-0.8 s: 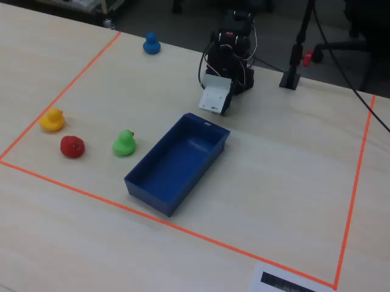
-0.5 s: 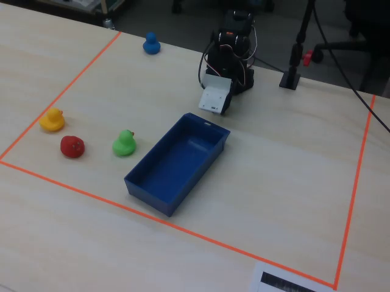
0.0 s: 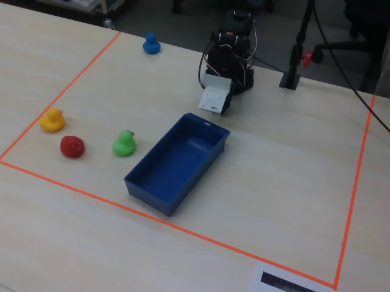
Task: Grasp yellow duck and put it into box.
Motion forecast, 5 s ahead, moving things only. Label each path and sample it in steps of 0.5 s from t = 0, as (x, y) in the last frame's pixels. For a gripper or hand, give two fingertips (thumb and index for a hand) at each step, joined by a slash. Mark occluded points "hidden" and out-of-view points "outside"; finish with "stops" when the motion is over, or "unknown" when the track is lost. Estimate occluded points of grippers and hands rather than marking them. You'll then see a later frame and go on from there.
human hand on the right: outside outside outside outside outside outside outside outside outside (389, 148)/(388, 163) (388, 157)/(387, 172)
gripper: (215, 114)/(219, 115) (215, 114)/(219, 115) (215, 114)/(219, 115) (215, 114)/(219, 115) (200, 117)/(200, 117) (116, 58)/(116, 58) (65, 56)/(61, 61) (69, 84)/(69, 99) (66, 97)/(70, 114) (61, 105)/(64, 122) (51, 112)/(54, 130)

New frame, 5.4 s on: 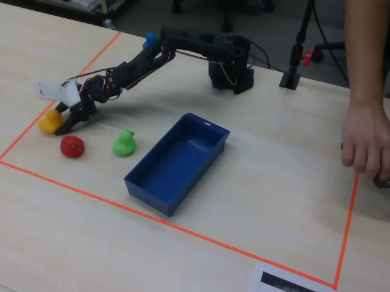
yellow rubber duck: (51, 122) (49, 114) (50, 77) (94, 96) (147, 129) (172, 161) (157, 185) (153, 187) stops
human hand on the right: (389, 165)/(385, 180) (389, 136)/(388, 149) outside outside outside outside outside outside outside outside outside
gripper: (48, 120)/(51, 132) (49, 122)/(49, 124) (42, 78)/(41, 79) (150, 100)/(152, 101) (202, 126)/(204, 127) (169, 164)/(175, 168) (131, 155)/(140, 159) (174, 100)/(174, 100) (219, 111)/(219, 111) (214, 113)/(214, 113) (214, 114)/(216, 114)

